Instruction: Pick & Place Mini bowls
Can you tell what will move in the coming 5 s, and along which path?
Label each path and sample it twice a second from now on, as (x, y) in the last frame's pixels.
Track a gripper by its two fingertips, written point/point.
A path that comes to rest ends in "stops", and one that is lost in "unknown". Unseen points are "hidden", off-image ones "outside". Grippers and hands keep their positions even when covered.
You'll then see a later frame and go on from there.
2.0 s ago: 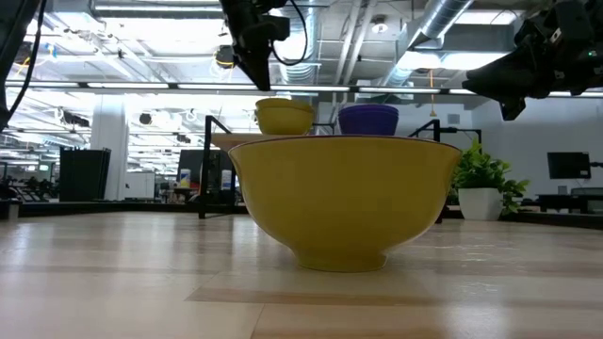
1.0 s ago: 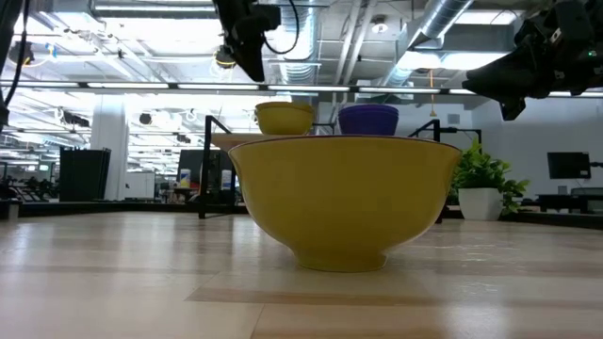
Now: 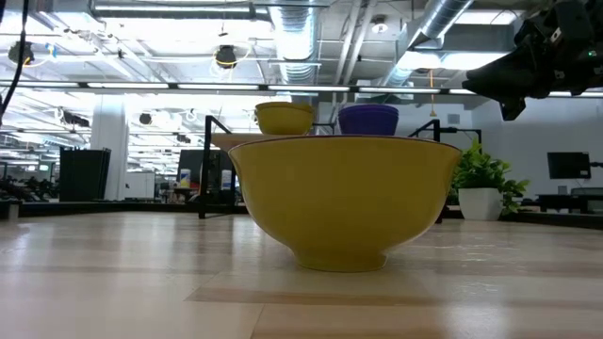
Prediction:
yellow mini bowl: (345, 200) (345, 200) (345, 200) (345, 200) (345, 200) (345, 200) (358, 201) (351, 190) (340, 129) (329, 37) (312, 0)
robot's left gripper: outside (249, 15)/outside (223, 47)/(190, 29) (261, 85)/(223, 76) (255, 128)/(215, 122) (263, 139)/(224, 135) (281, 154)/(253, 153) (277, 158)/(272, 158) (272, 114)/(270, 113) outside outside

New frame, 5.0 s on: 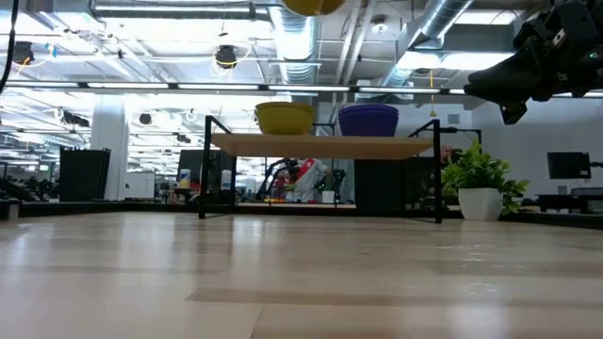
yellow mini bowl: (312, 0) (296, 10) (287, 36) (281, 62) (284, 78) (288, 94) (286, 98) (284, 102) (284, 107) stops
robot's left gripper: outside outside (279, 38)/(278, 38) (267, 61)/(267, 61) (270, 99)/(269, 99) (272, 95)/(272, 95) (269, 94)/(269, 94) (267, 97)/(267, 97) (271, 103)/(270, 103) stops

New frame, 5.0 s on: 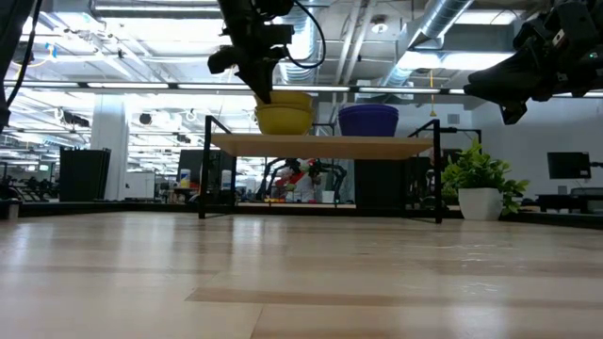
robot's left gripper: (270, 103)/(270, 103) (274, 102)/(271, 103) (275, 101)/(272, 102) (275, 100)/(273, 101) (276, 95)/(270, 98) (279, 81)/(273, 84) (279, 85)/(274, 87) (273, 96)/(268, 99) (276, 64)/(273, 67) (291, 90)/(288, 94) (294, 91)/(291, 94)

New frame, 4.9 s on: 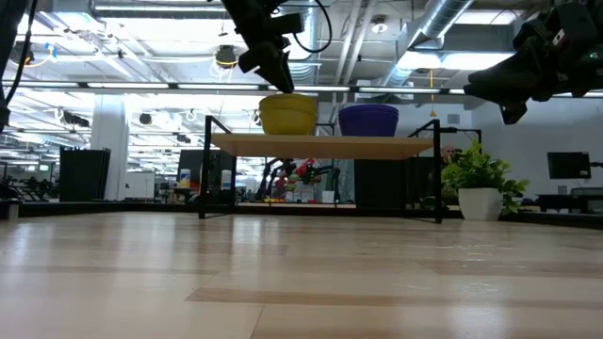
robot's left gripper: (294, 91)/(291, 94) (293, 89)/(291, 92) (295, 88)/(292, 90) (295, 88)/(293, 90) (296, 88)/(294, 90) (294, 93)/(292, 96) (293, 89)/(290, 92) (292, 89)/(289, 91) (221, 29)/(220, 21) (174, 45)/(172, 34) (161, 55)/(157, 41)

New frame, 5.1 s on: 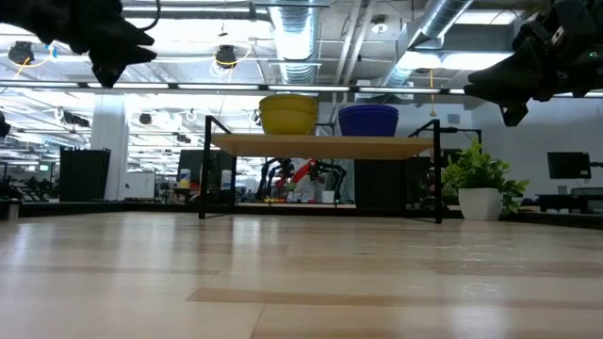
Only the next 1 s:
robot's left gripper: (159, 58)/(154, 44) (157, 102)/(153, 90) (163, 118)/(159, 108)

